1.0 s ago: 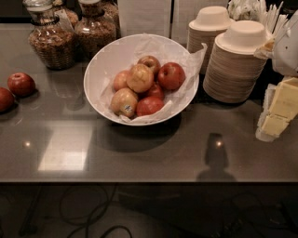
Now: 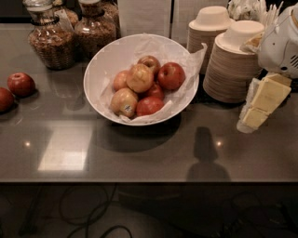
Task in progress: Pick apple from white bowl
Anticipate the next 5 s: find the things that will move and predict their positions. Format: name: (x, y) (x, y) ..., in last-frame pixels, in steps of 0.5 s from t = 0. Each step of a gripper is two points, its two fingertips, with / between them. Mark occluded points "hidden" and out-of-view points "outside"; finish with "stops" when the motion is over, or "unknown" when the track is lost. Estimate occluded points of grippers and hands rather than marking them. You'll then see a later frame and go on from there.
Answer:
robot gripper: (244, 130)/(242, 48) (229, 120)/(228, 38) (214, 109)/(213, 27) (197, 101)/(199, 22) (177, 97)/(183, 29) (162, 95)/(168, 37) (151, 96)/(156, 44) (146, 99)/(150, 46) (141, 100)/(144, 49) (138, 102)/(139, 53) (138, 103)/(139, 54)

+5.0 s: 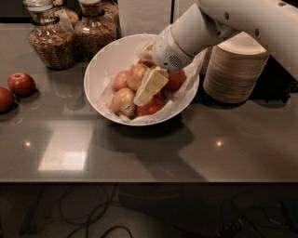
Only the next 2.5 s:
robot gripper: (138, 103)/(139, 54) (138, 105)/(138, 58) (137, 99)/(137, 63) (135, 93)/(136, 67) stops

